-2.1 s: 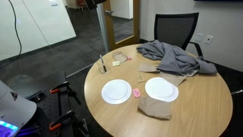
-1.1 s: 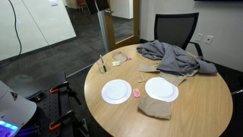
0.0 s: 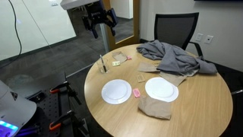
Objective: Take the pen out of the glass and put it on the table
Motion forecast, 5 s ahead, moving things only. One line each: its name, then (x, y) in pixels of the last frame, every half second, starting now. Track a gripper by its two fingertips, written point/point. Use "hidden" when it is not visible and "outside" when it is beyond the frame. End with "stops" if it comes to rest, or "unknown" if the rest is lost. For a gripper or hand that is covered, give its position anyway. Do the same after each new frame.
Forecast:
gripper: (114, 35)/(98, 37) (109, 44)/(94, 47) (105, 49)/(91, 52) (106, 51)/(93, 53) (102, 55)/(89, 57) (99, 58)/(89, 59) (98, 59)/(93, 60) (101, 58)/(96, 59) (104, 59)/(99, 60) (106, 59)/(102, 60) (106, 59)/(101, 60)

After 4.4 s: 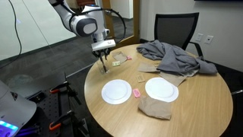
black and gray pen: (103, 64) (104, 64) (104, 63) (104, 58) (104, 52) (106, 45) (116, 46) (116, 53) (119, 58) (121, 63) (124, 67)
gripper: (106, 59)/(102, 60) (106, 59)/(102, 60) (105, 60)/(101, 60) (104, 60)/(103, 60) (104, 53)/(102, 53) (106, 40)/(105, 41) (116, 40)/(114, 41) (117, 47)/(115, 48) (119, 53)/(117, 54) (120, 59)/(119, 59) (125, 62)/(124, 62)

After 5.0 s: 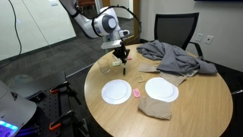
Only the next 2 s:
gripper: (125, 62)/(124, 62) (129, 62)/(123, 62) (130, 51)/(120, 52) (124, 40)/(112, 42) (121, 39)/(109, 41)

